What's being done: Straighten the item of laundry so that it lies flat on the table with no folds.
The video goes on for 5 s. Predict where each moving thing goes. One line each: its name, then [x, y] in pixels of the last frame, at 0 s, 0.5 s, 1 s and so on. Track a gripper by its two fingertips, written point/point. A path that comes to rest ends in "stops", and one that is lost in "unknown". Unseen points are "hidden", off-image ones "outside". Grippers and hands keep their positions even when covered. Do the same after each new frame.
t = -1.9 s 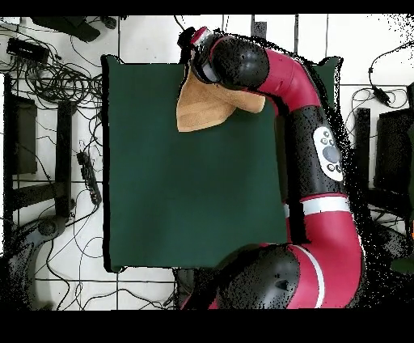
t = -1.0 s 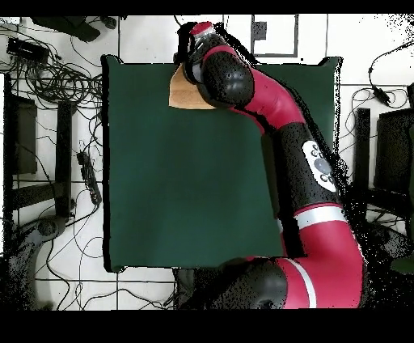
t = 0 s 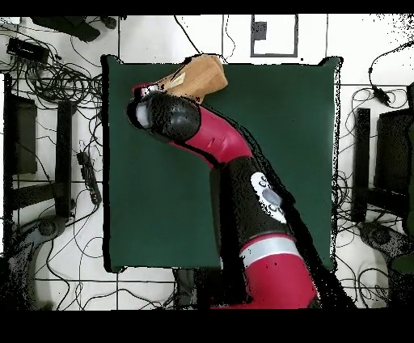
tan towel: [187, 91] [191, 110] [207, 132] [243, 155] [265, 162] [270, 163] stops
gripper: [146, 98]/[146, 99] [161, 133]/[162, 135] [205, 165]/[206, 166] [268, 179]/[268, 181] [326, 179]/[326, 180] [324, 172]/[327, 182] [301, 162]/[306, 173] [297, 151]/[303, 162] [305, 157]/[309, 163] [306, 173]/[306, 173] [306, 181]/[306, 181]

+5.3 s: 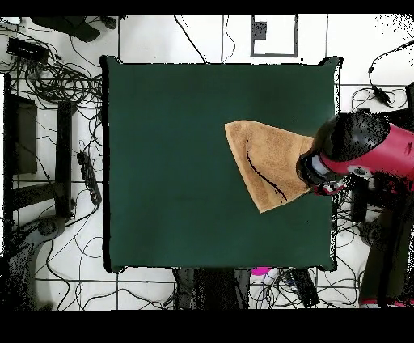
gripper: [309, 187]/[309, 187] [317, 175]/[326, 188] [328, 158]/[336, 172] [326, 142]/[334, 156] [330, 114]/[338, 127] [315, 105]/[322, 118] [292, 103]/[299, 114] [281, 99]/[289, 111] [279, 112]/[287, 122] [278, 123]/[285, 133] [284, 111]/[292, 122]

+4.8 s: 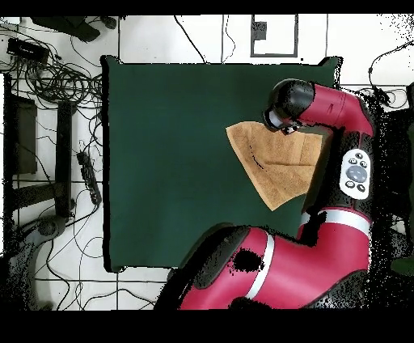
gripper: [280, 118]/[287, 128] [294, 105]/[301, 117] [298, 114]/[305, 126] [298, 122]/[306, 134] [299, 126]/[306, 138] [292, 132]/[299, 144] [287, 133]/[294, 144] [282, 135]/[287, 146] [282, 134]/[287, 145] stops

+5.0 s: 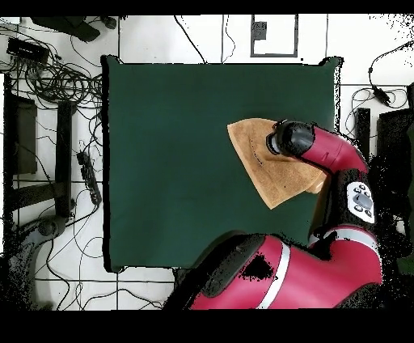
tan towel: [279, 157] [279, 148] [280, 137] [280, 124] [278, 116] stops
gripper: [283, 130]/[288, 141] [285, 117]/[290, 128] [288, 101]/[292, 112] [286, 84]/[289, 96] [271, 88]/[277, 98] [260, 118]/[270, 128] [293, 118]/[303, 128] [304, 111]/[313, 122] [291, 117]/[299, 128] [277, 117]/[285, 127] [268, 122]/[274, 132]

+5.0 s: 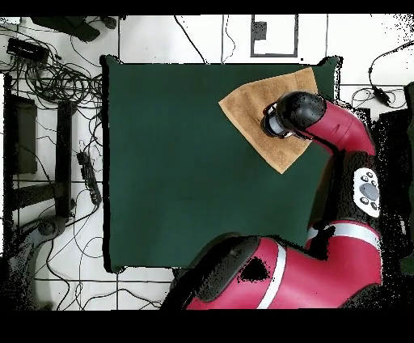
gripper: [270, 119]/[277, 129] [262, 127]/[268, 137] [262, 126]/[268, 137] [264, 125]/[270, 136] [279, 117]/[284, 129] [285, 119]/[290, 131] [278, 129]/[283, 141] [273, 138]/[278, 149] [270, 144]/[274, 155] [270, 144]/[275, 155] [272, 160]/[276, 171]

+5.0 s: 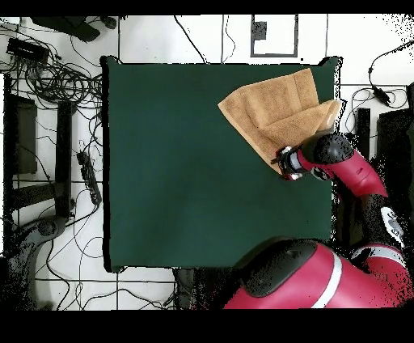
gripper: [273, 166]/[277, 177] [274, 176]/[277, 187] [272, 170]/[276, 182] [281, 154]/[285, 167] [290, 143]/[295, 155] [292, 143]/[295, 155] [290, 144]/[293, 156] [284, 151]/[288, 163] [274, 171]/[278, 183] [275, 175]/[279, 186] [278, 165]/[282, 177]

